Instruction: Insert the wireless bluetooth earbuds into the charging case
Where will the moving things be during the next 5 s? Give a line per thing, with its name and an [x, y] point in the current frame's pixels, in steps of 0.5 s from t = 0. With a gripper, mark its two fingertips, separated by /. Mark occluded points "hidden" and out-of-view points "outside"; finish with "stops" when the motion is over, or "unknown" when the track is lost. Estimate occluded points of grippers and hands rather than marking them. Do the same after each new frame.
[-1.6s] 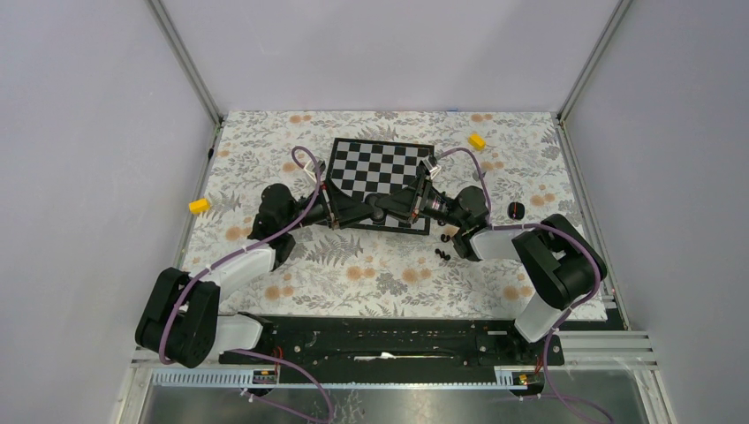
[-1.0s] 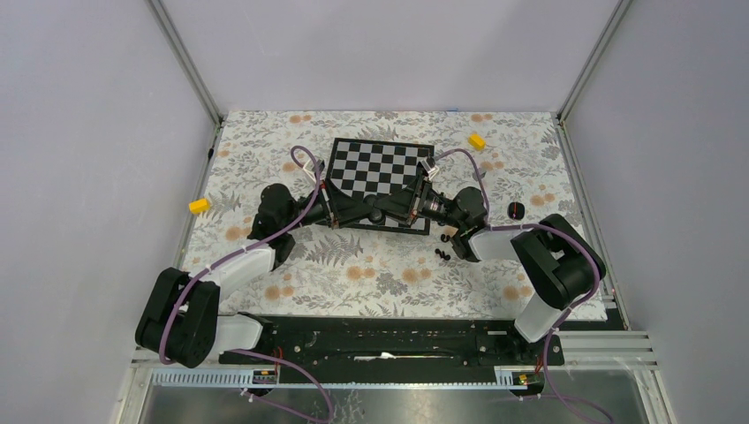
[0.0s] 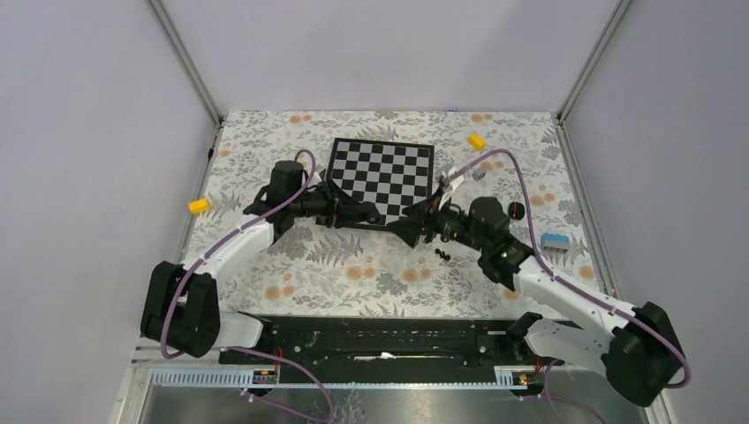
black earbud charging case: [371, 214] [370, 224] [371, 231] [373, 231] [373, 232] [373, 232] [373, 232] [374, 232] [384, 231] stops
robot's left gripper: [369, 215]/[371, 210] [368, 228]/[370, 222] [367, 233]/[369, 227] [367, 232]/[369, 226] [367, 232]/[370, 226] [367, 232]/[369, 226] [367, 232]/[369, 226] [367, 232]/[369, 226] [362, 244]/[375, 214] [338, 222]/[356, 201] [338, 215]/[354, 212]
robot's right gripper: [387, 224]/[402, 210] [388, 246]/[401, 223] [370, 241]/[380, 218] [363, 237]/[371, 218] [366, 241]/[373, 222] [370, 242]/[376, 227] [366, 236]/[371, 224] [366, 234]/[369, 225] [372, 240]/[376, 231] [386, 232]/[390, 224] [390, 234]/[392, 228]

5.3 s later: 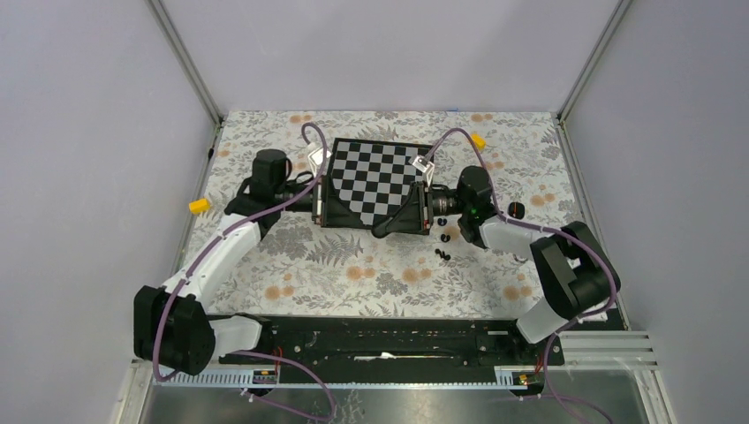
black earbud charging case: [382, 228] [382, 228] [382, 228] [382, 228] [382, 230] [382, 225] [371, 206] [370, 201] stops
robot's left gripper: [358, 219]/[364, 223] [370, 221]/[375, 220] [381, 216]/[383, 214] [385, 222]/[386, 220] [386, 226]/[387, 225] [385, 223]/[386, 221] [371, 205]/[372, 203] [369, 199]/[371, 197] stops
robot's right gripper: [385, 228]/[385, 226] [385, 225]/[383, 224] [385, 226]/[383, 225] [386, 227]/[384, 226] [386, 228]/[384, 227] [389, 229]/[383, 226] [384, 216]/[385, 213] [388, 199]/[398, 198] [376, 195]/[379, 197] [372, 194]/[372, 198] [370, 193]/[369, 196]

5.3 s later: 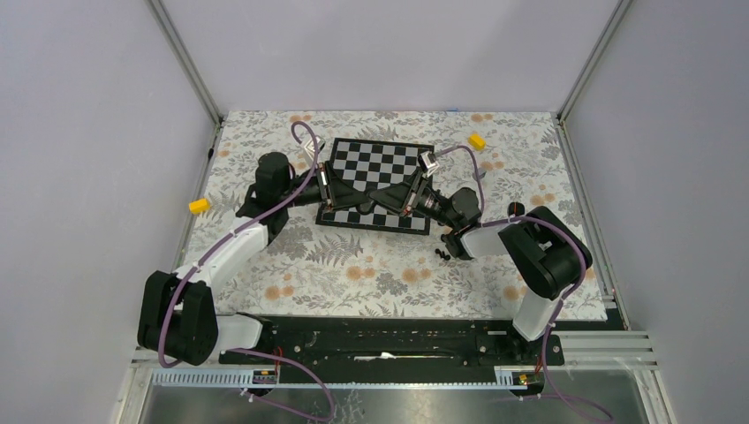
robot's left gripper: [367, 200]/[369, 198] [364, 197]/[365, 195] [354, 192]/[356, 187] [352, 199]/[356, 190] [355, 203]/[357, 198] [358, 202]/[360, 198] [360, 210]/[363, 206] [349, 199]/[352, 195] [347, 198]/[349, 190] [353, 205]/[353, 200] [358, 206]/[358, 204]

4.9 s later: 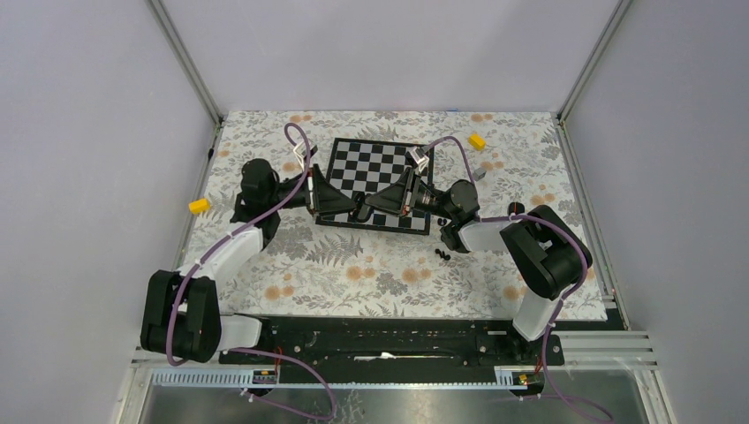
robot's left gripper: [357, 207]/[357, 203] [360, 205]/[360, 203] [361, 206]/[361, 203] [362, 207]/[363, 204] [363, 205]/[363, 203] [362, 200]/[361, 197] [359, 196]/[358, 194] [357, 188]/[358, 186] [355, 195]/[357, 193] stops
robot's right gripper: [365, 200]/[363, 202] [365, 200]/[364, 201] [365, 200]/[364, 202] [365, 200]/[364, 202] [365, 201]/[364, 202] [366, 197]/[364, 198] [367, 199]/[363, 202] [378, 203]/[376, 210] [379, 195]/[388, 199] [363, 203]/[376, 206] [361, 201]/[373, 204]

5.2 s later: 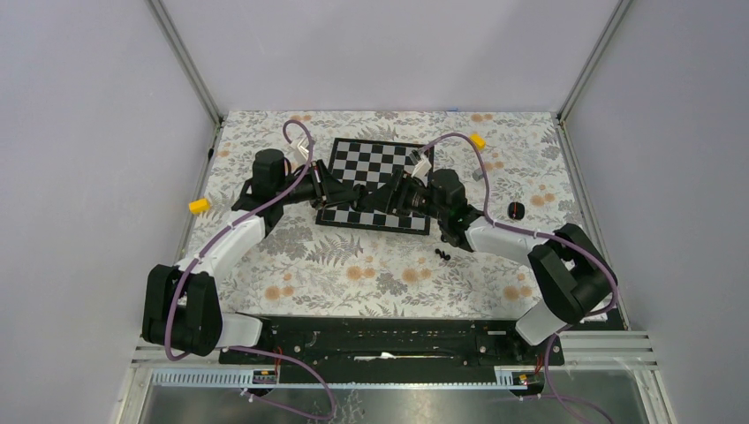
robot's left gripper: [356, 197]/[359, 195] [357, 197]/[359, 195] [356, 198]/[360, 195] [355, 203]/[362, 197] [350, 204]/[358, 200] [344, 200]/[353, 194] [337, 201]/[343, 194] [342, 197]/[344, 189] [352, 197]/[351, 189] [355, 196]/[354, 190] [356, 198]/[356, 194]

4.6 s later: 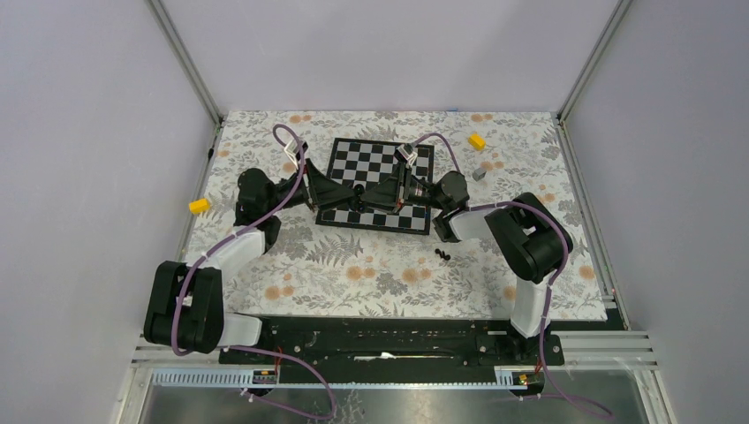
black earbud charging case: [358, 198] [359, 198] [359, 197] [360, 204] [355, 207] [365, 223] [376, 232] [382, 237] stops
robot's left gripper: [355, 196]/[354, 191] [357, 198]/[356, 194] [357, 198]/[357, 196] [359, 203]/[359, 201] [351, 206]/[353, 204] [362, 224]/[364, 222] [376, 233]/[378, 232] stops
robot's right gripper: [360, 197]/[358, 201] [360, 197]/[359, 201] [361, 196]/[359, 200] [366, 201]/[363, 213] [379, 217]/[387, 224] [427, 224]/[457, 229] [440, 244]/[468, 248] [443, 237]/[450, 237] [443, 233]/[446, 233] stops

